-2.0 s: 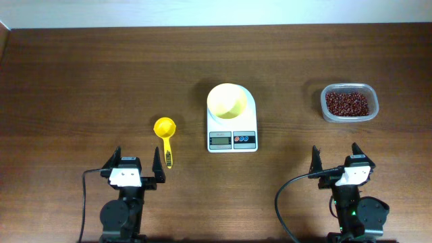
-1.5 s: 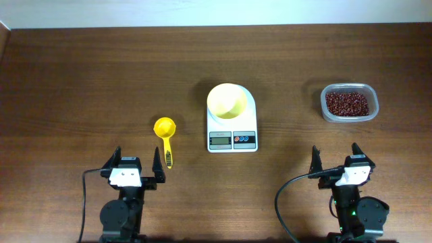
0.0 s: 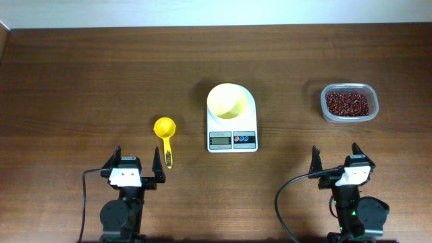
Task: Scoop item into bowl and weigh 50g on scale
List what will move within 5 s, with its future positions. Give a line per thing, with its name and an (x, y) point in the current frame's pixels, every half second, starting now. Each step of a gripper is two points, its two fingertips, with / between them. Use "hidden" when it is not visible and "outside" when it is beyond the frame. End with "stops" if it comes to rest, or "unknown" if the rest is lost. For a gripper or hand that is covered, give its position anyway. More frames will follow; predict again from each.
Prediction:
robot's left gripper: (120, 148)/(156, 148) (120, 148)/(156, 148) (120, 148)/(156, 148) (120, 148)/(156, 148) (120, 148)/(156, 148) (94, 125)/(137, 124) (118, 99)/(153, 102) (137, 117)/(168, 119) (141, 123)/(170, 125) (142, 129)/(171, 131) (142, 131)/(171, 133)

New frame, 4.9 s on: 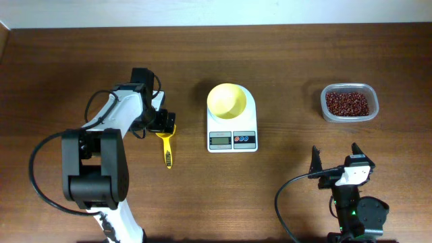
yellow measuring scoop: (166, 137) (165, 135) (169, 134) (166, 104) (187, 73) (229, 73) (242, 76) (252, 77) (256, 77) stops
robot's left gripper: (142, 129)/(171, 131) (150, 129)/(165, 130) (156, 127)/(156, 127) (152, 98)/(152, 98) (177, 79)/(177, 79) (209, 78)/(209, 78) (234, 78)/(234, 78) (239, 85)/(239, 85) (240, 86)/(240, 86) stops
robot's right gripper: (316, 146)/(353, 145) (316, 146)/(353, 145) (316, 146)/(353, 145) (316, 146)/(353, 145) (317, 143)/(355, 140) (305, 97)/(332, 98) (271, 78)/(271, 90) (264, 82)/(267, 84) (266, 72)/(269, 76) (264, 75)/(266, 77) (265, 76)/(265, 76)

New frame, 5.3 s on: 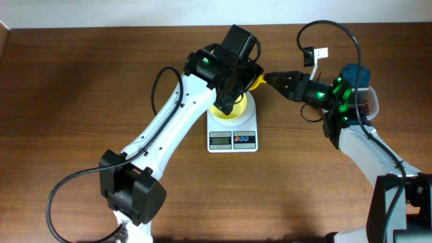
yellow measuring scoop: (257, 79) (257, 78) (284, 62) (346, 68) (345, 69) (344, 70) (344, 70) (344, 70) (344, 70) (348, 72) (354, 75)
robot's left gripper: (234, 101)/(254, 76) (224, 94)/(248, 64) (189, 89)/(211, 57) (215, 104)/(249, 94) (259, 129)/(259, 129) (251, 127)/(251, 127) (235, 137)/(235, 137) (240, 139)/(240, 139) (233, 130)/(233, 130) (166, 106)/(170, 103) (160, 92)/(192, 99)
robot's right gripper: (265, 76)/(265, 76) (266, 76)/(266, 76) (291, 55)/(291, 55) (351, 56)/(351, 56) (350, 56)/(351, 56) (349, 59)/(349, 59) (349, 59)/(349, 59) (349, 59)/(349, 59) (349, 58)/(349, 58) (353, 58)/(353, 59) (361, 64)/(361, 64)

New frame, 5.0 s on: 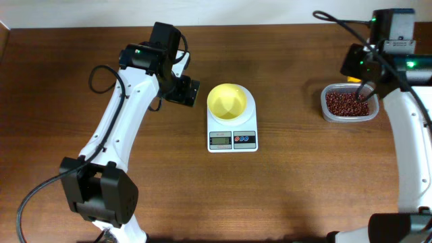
yellow measuring scoop: (354, 75) (369, 83) (371, 82) (371, 82) (363, 95) (354, 104) (352, 105) (353, 105) (354, 105) (348, 104) (345, 103)
robot's left gripper: (160, 92)/(192, 99) (179, 101)/(202, 118) (180, 107)/(201, 135) (187, 115)/(208, 142) stops
robot's right gripper: (361, 64)/(361, 64) (374, 76)/(374, 76) (377, 75)/(377, 75) (377, 75)/(377, 75) (367, 86)/(367, 86) (353, 98)/(353, 98) (350, 99)/(351, 99) (355, 101)/(355, 101) (360, 103)/(360, 103) (353, 103)/(353, 103) (348, 100)/(348, 100)

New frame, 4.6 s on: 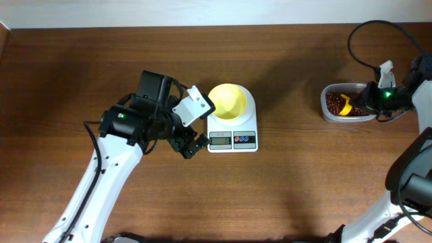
yellow measuring scoop: (347, 104) (345, 103) (356, 102) (359, 95) (343, 87) (291, 85) (252, 89) (236, 91) (234, 87) (233, 84) (234, 93)
robot's right gripper: (350, 103)/(350, 103) (350, 101)/(350, 101) (365, 101)/(365, 101) (371, 97)/(371, 97) (368, 91)/(368, 91) (298, 84)/(298, 84) (253, 86)/(253, 86) (246, 87)/(246, 87) (243, 84)/(243, 84) stops

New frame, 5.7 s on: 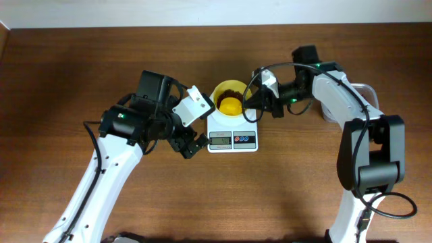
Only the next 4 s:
yellow measuring scoop: (235, 105) (241, 81) (271, 78) (318, 89) (355, 98) (356, 98) (356, 97) (338, 88) (288, 74)
robot's right gripper: (245, 105)/(245, 105) (244, 87)/(244, 87) (336, 47)/(336, 47) (357, 79)/(357, 79) (358, 98)/(359, 98) (341, 96)/(341, 96) (358, 96)/(358, 96) (355, 89)/(355, 89) (299, 72)/(299, 72)

